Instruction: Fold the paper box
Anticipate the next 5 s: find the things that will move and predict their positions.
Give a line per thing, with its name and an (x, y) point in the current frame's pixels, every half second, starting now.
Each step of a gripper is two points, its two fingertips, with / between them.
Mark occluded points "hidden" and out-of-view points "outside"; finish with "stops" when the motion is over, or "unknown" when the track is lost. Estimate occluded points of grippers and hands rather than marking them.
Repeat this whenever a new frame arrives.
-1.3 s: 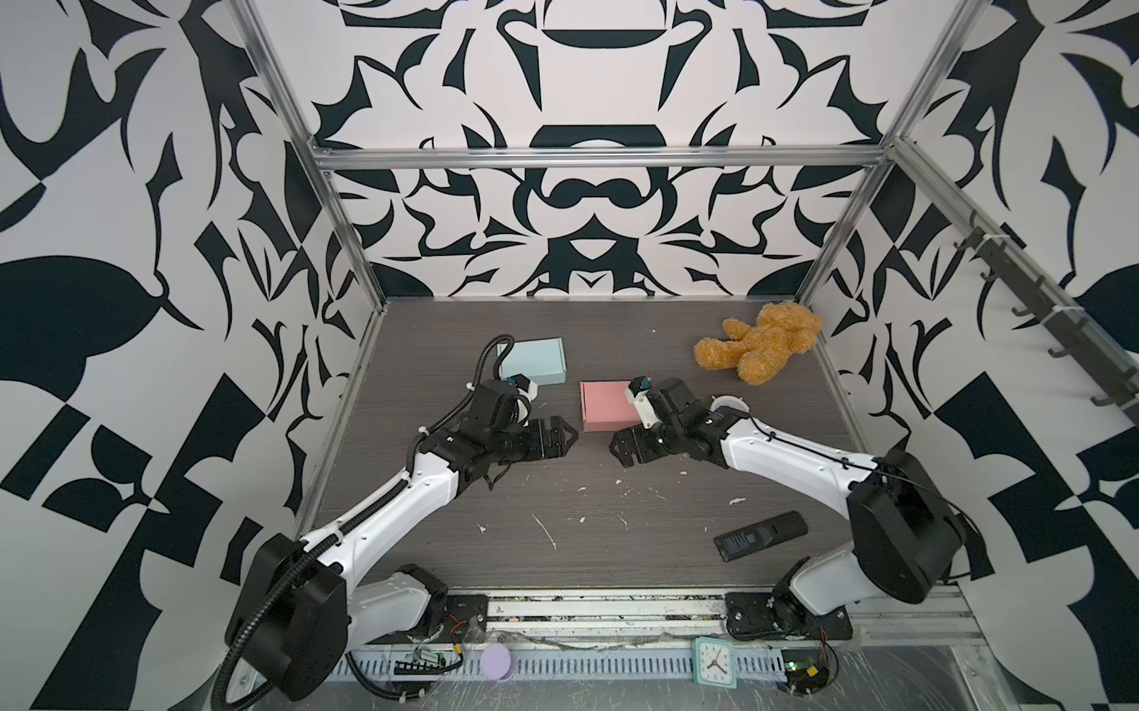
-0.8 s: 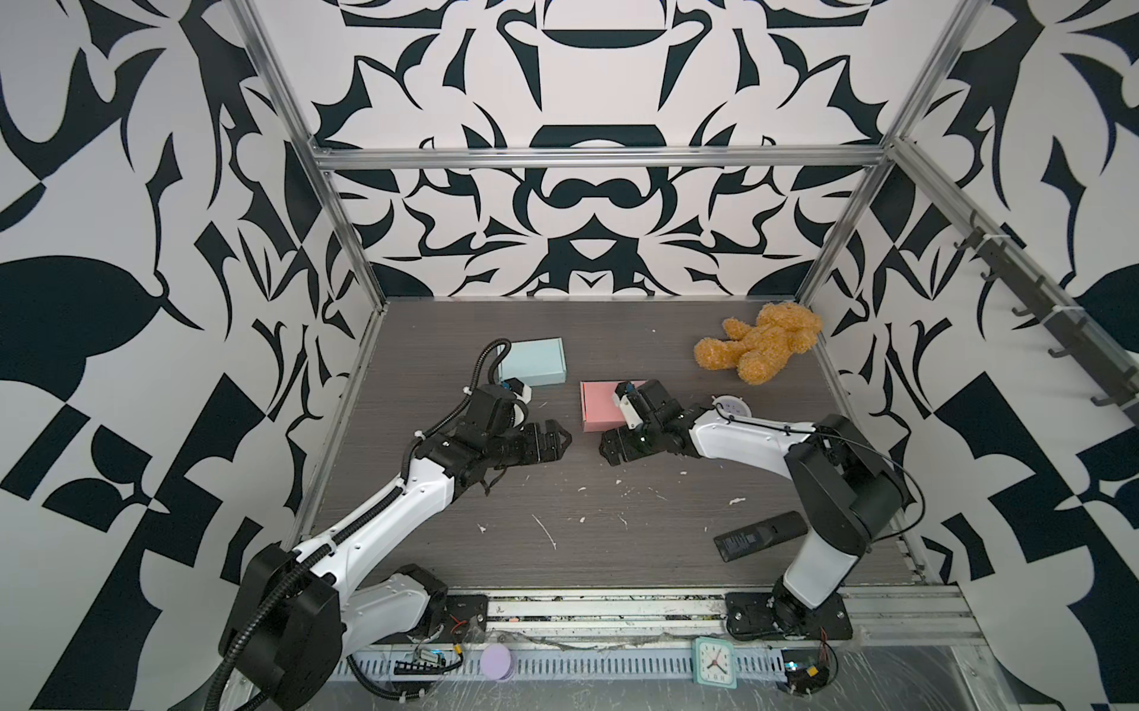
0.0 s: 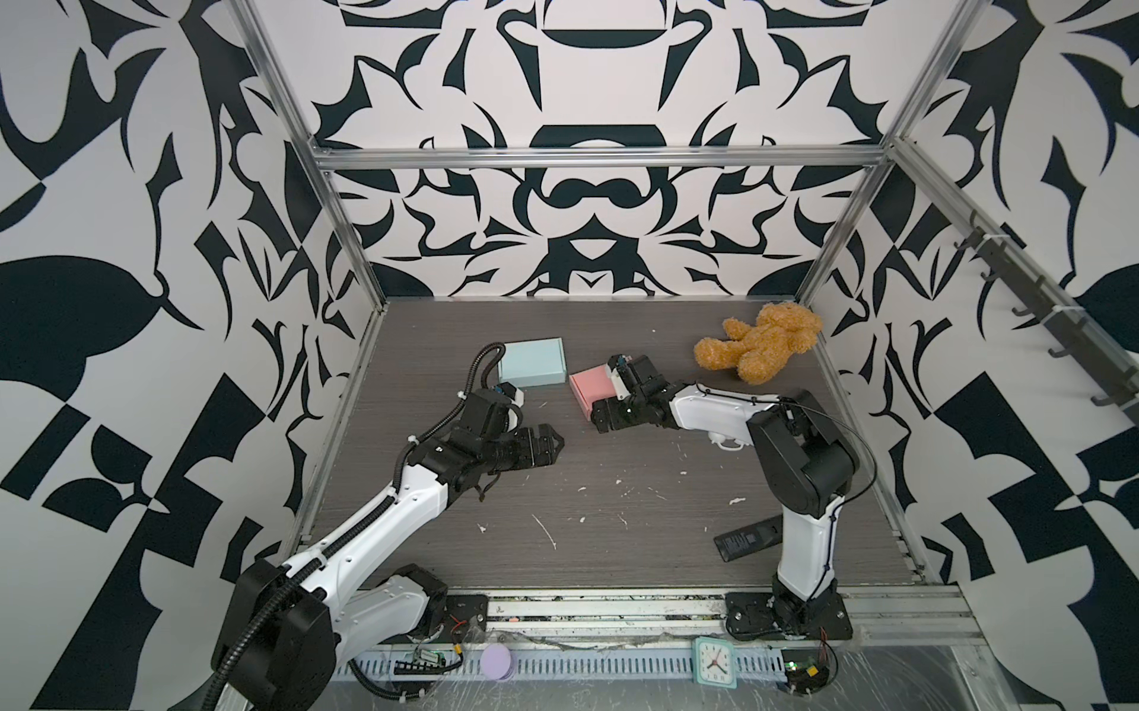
pink paper box: (602, 389) (598, 371) (596, 359) (596, 357) (596, 355) (596, 355) (597, 354) (607, 352) stops
robot's left gripper: (521, 449)/(562, 442) (517, 451)/(557, 444) (514, 452)/(555, 445) (513, 452)/(553, 444) (498, 444)/(534, 429) (503, 423)/(534, 405) (496, 419)/(528, 401) (494, 420)/(526, 402) (478, 423)/(515, 407) (414, 447)/(462, 430) (409, 451)/(458, 441)
robot's right gripper: (593, 418)/(628, 410) (582, 400)/(618, 395) (574, 383)/(610, 381) (573, 381)/(609, 380) (564, 389)/(600, 385) (549, 358)/(584, 352) (556, 357)/(590, 352) (571, 354)/(605, 351) (574, 351)/(610, 344) (620, 350)/(663, 339) (709, 398)/(758, 397)

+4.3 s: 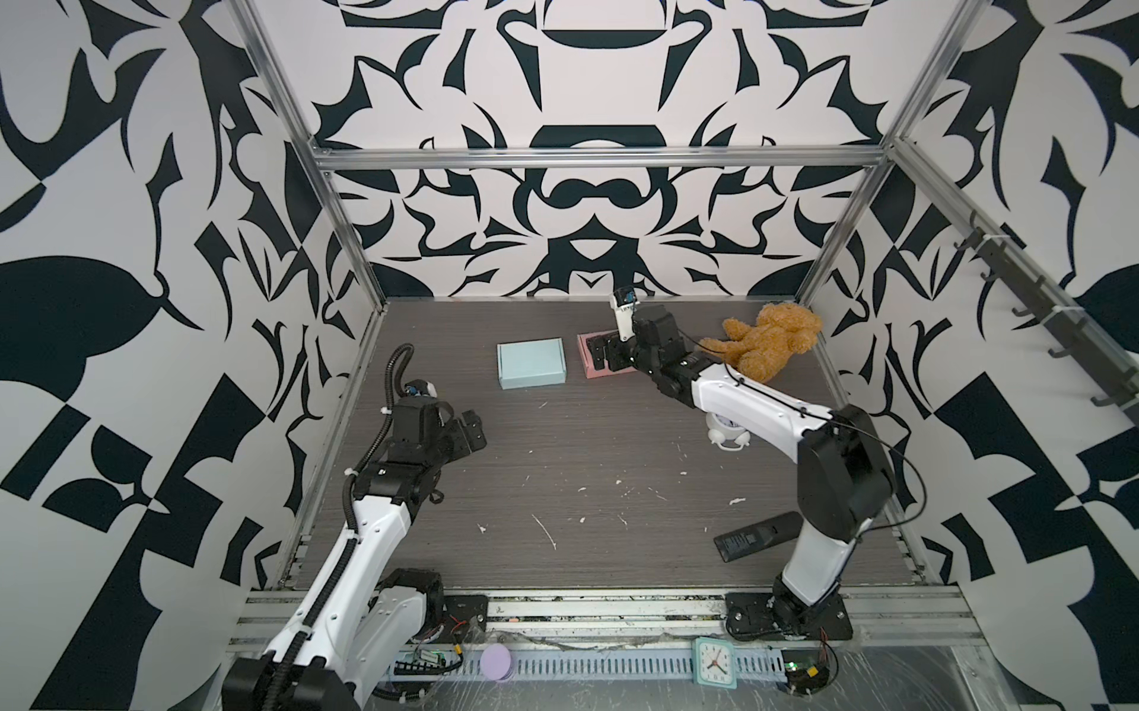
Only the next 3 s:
robot's left gripper: (433, 437)/(478, 420) (409, 452)/(458, 441) (409, 441)/(458, 433) (421, 428)/(468, 423) (432, 406)/(478, 405) stops
robot's right gripper: (589, 340)/(630, 328) (694, 384)/(743, 381) (714, 412)/(763, 409) (714, 418)/(760, 415) (719, 412)/(765, 412) stops

